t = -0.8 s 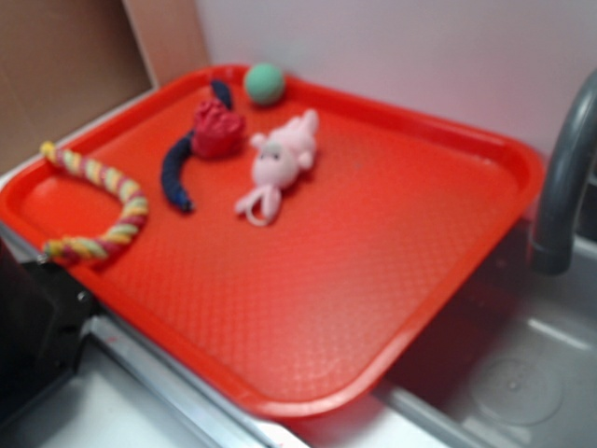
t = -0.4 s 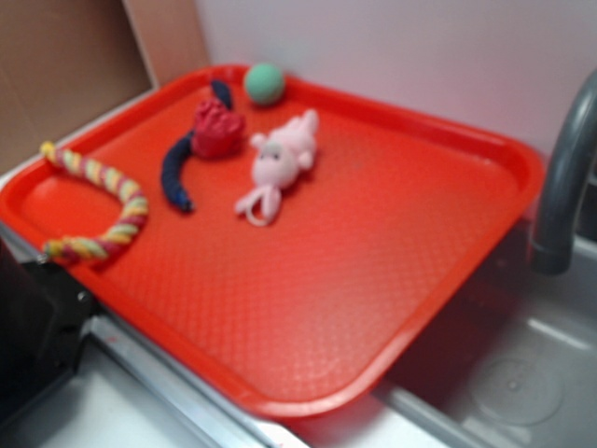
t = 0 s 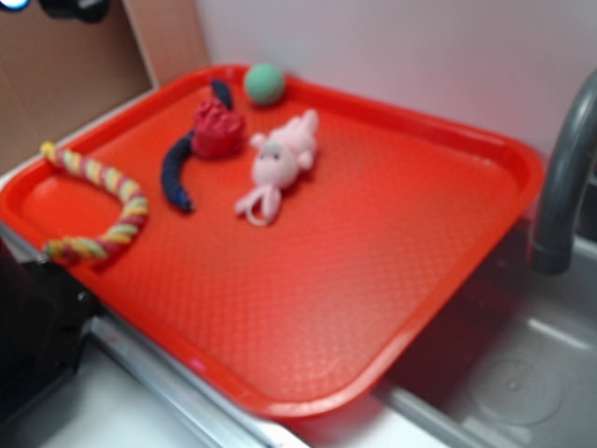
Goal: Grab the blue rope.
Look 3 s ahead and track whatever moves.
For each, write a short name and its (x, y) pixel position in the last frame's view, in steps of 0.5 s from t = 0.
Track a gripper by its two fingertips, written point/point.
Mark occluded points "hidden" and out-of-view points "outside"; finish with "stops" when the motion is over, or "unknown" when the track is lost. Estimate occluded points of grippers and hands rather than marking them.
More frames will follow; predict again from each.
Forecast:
dark blue rope: (189, 143) (189, 143) (189, 143) (189, 143) (191, 142) (190, 138) (189, 114)
crumpled red paper ball: (217, 130) (217, 130) (217, 130) (217, 130) (220, 130) (230, 129) (245, 128)
black robot gripper: (11, 10)/(62, 20) (66, 64)/(125, 62) (107, 116)/(167, 114) (138, 159)/(196, 159) (159, 171)/(196, 171) (165, 164)/(188, 164) (165, 124)/(187, 126)

